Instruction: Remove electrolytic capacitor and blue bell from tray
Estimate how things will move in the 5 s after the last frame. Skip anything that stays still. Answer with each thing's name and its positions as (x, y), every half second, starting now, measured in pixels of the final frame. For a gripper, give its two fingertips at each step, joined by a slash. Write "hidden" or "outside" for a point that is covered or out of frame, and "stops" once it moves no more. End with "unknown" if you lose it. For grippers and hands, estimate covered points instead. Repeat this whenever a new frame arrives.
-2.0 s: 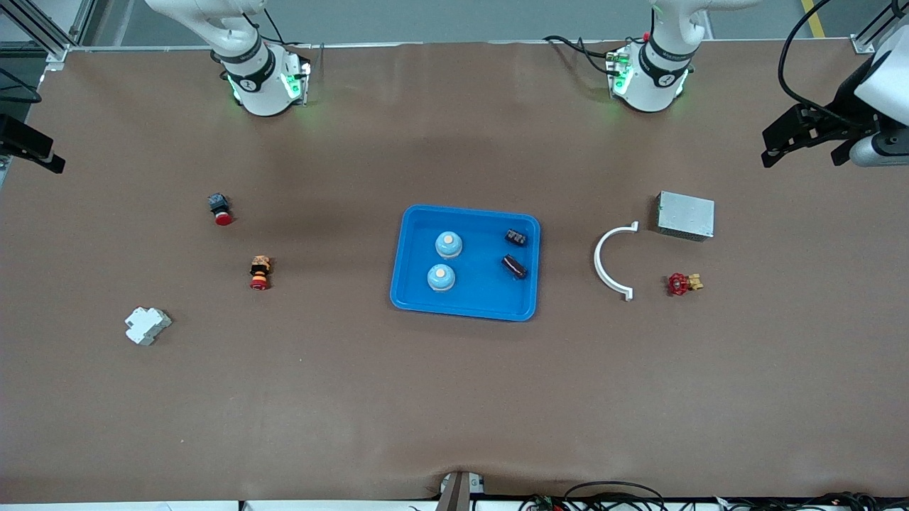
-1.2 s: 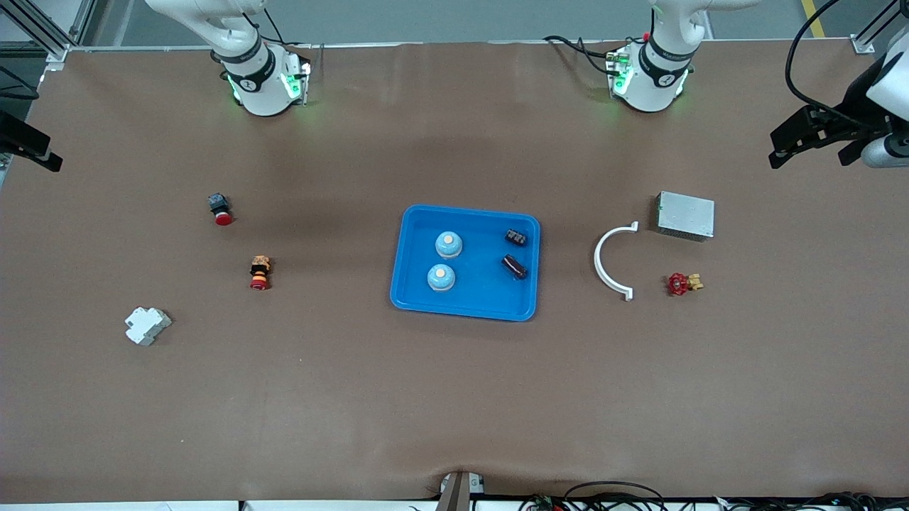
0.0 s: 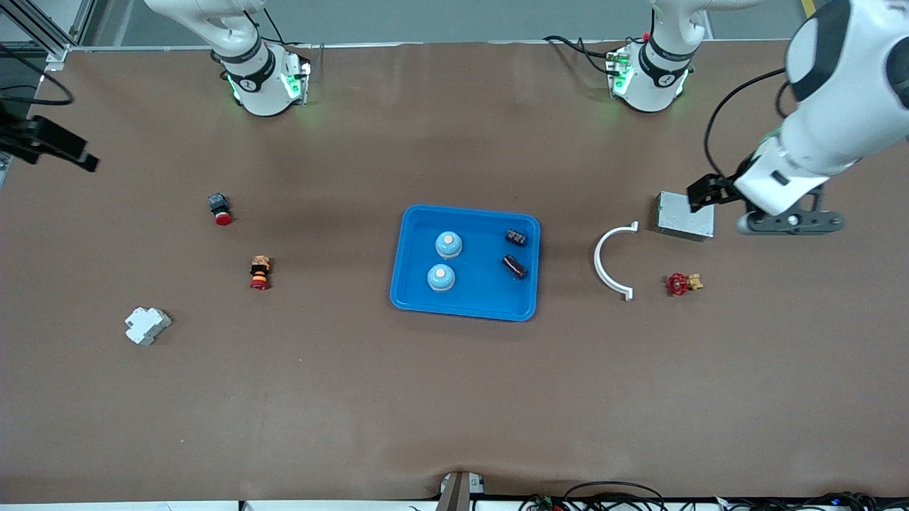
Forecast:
black electrolytic capacitor: (516, 237) (516, 237) (516, 237) (516, 237) (516, 237) (513, 238) (523, 248) hidden (658, 271) (648, 273) (641, 274)
robot's left gripper: (692, 209)/(743, 210) (610, 230)/(654, 227) (540, 236)/(576, 226) (517, 242)/(540, 231) (505, 243)/(524, 230) (510, 242)/(519, 234) (528, 256)/(537, 247) (596, 268)/(605, 257) (657, 269)/(668, 260) (655, 269)/(666, 260) (637, 276)/(654, 263)
robot's right gripper: (46, 160)/(100, 167) (223, 154)/(267, 171) (339, 187)/(374, 209) (378, 221)/(410, 244) (402, 247)/(433, 270) (425, 245)/(454, 267) (436, 236)/(465, 256) (435, 235)/(463, 255) (440, 241)/(457, 253) (442, 240)/(459, 252) (431, 234)/(450, 247)

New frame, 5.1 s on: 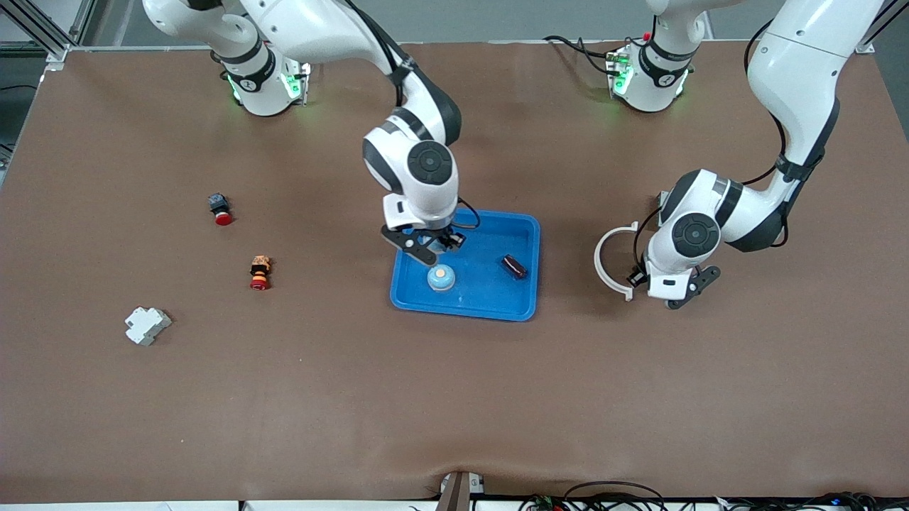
blue bell: (443, 243) (344, 245) (263, 238) (216, 258) (209, 261) (212, 260) (219, 263) stops
dark brown electrolytic capacitor: (514, 265) (514, 265) (514, 265) (514, 265) hidden hidden hidden (663, 285) (678, 287) (696, 289) (704, 291)
robot's left gripper: (637, 278)/(656, 263) (623, 293)/(653, 268) (547, 284)/(575, 257) (507, 281)/(529, 256) (507, 277)/(524, 259) (519, 279)/(528, 271) (558, 281)/(570, 273) (650, 282)/(664, 276) (705, 280)/(718, 273) (707, 288)/(718, 281) (700, 295)/(710, 288)
robot's right gripper: (424, 233)/(444, 246) (329, 239)/(355, 249) (244, 240)/(271, 244) (192, 262)/(218, 261) (190, 265)/(214, 264) (194, 263)/(217, 263) (202, 267)/(225, 266) (205, 267)/(227, 267) stops

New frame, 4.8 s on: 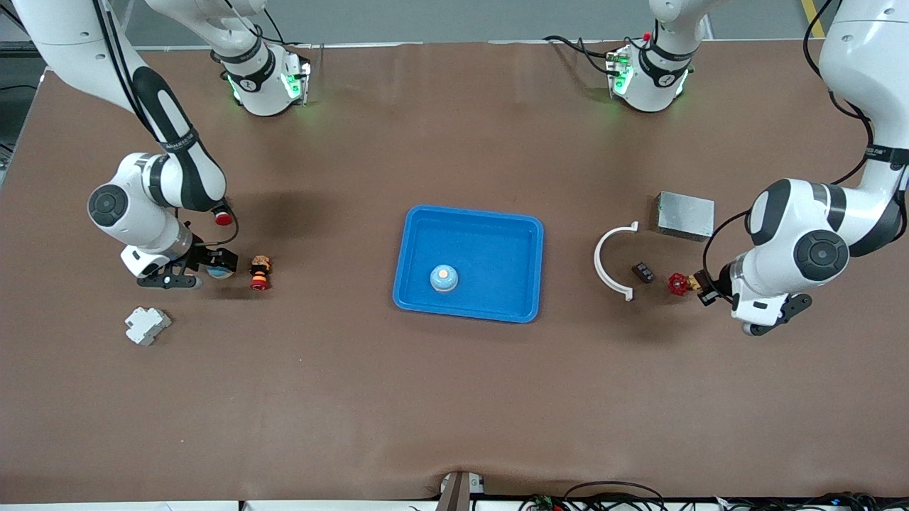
blue bell: (443, 278) (443, 278) (443, 278) (443, 278) (443, 278) (443, 278) (443, 278) (443, 278) (443, 278) (443, 277) (424, 281)
dark brown electrolytic capacitor: (706, 290) (700, 293) (698, 301) (669, 314) stops
robot's left gripper: (705, 294)/(716, 287) (696, 296)/(707, 290) (694, 311)/(704, 305) (667, 322)/(678, 316) (669, 332)/(699, 315) (671, 339)/(705, 323) (674, 340)/(714, 325) (652, 325)/(699, 316) (672, 296)/(725, 286) (718, 239)/(775, 233) (750, 188)/(812, 185)
robot's right gripper: (197, 267)/(232, 268) (200, 259)/(237, 259) (263, 240)/(301, 250) (357, 221)/(392, 239) (415, 235)/(447, 255) (427, 250)/(457, 271) (429, 255)/(458, 277) (432, 262)/(460, 283) (435, 267)/(457, 283) (439, 268)/(458, 282) (430, 262)/(451, 277)

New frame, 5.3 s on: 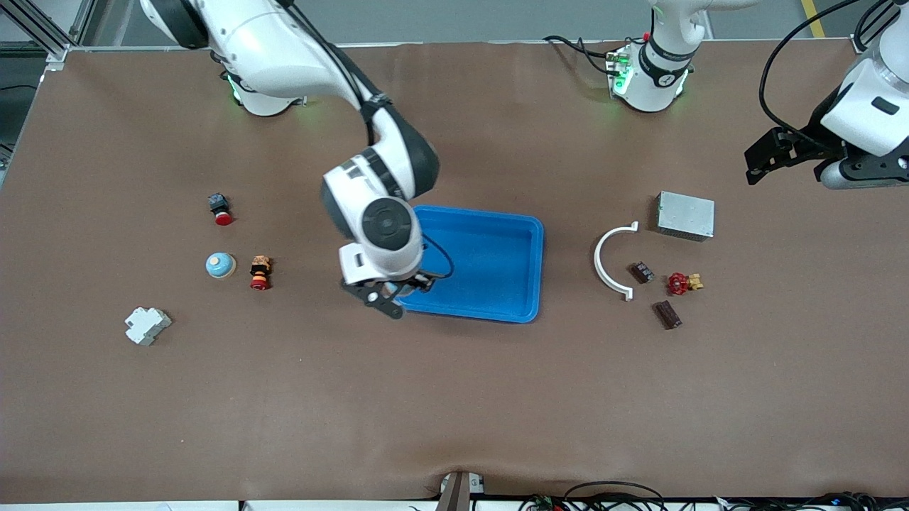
blue bell: (408, 285) (317, 305) (264, 316) (215, 326) (206, 321) stops
robot's left gripper: (751, 180)/(813, 177) (749, 175)/(810, 171) (750, 169)/(812, 166) (785, 159)/(846, 158) (754, 159)/(815, 159) (742, 155)/(803, 156) (747, 154)/(809, 154) (749, 154)/(810, 154) stops
robot's right gripper: (389, 270)/(413, 284) (302, 294)/(330, 303) (232, 320)/(260, 323) (197, 326)/(224, 324) (181, 319)/(206, 317) (182, 311)/(207, 309) (185, 310)/(210, 308) (185, 311)/(210, 309) (187, 311)/(212, 309) (190, 312)/(215, 310) (184, 312)/(221, 310)

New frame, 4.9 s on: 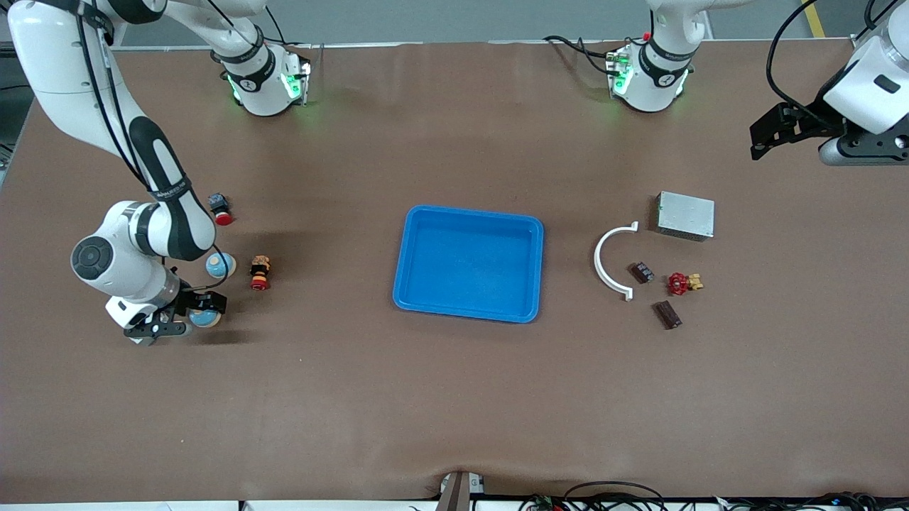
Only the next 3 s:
robot's left gripper: (755, 156)/(817, 155) (761, 155)/(824, 154) (769, 155)/(831, 153) stops
robot's right gripper: (184, 312)/(220, 310) (177, 310)/(215, 307) (147, 296)/(190, 295) (126, 274)/(172, 274) (113, 264)/(160, 265) (84, 249)/(134, 251) (67, 231)/(121, 232)

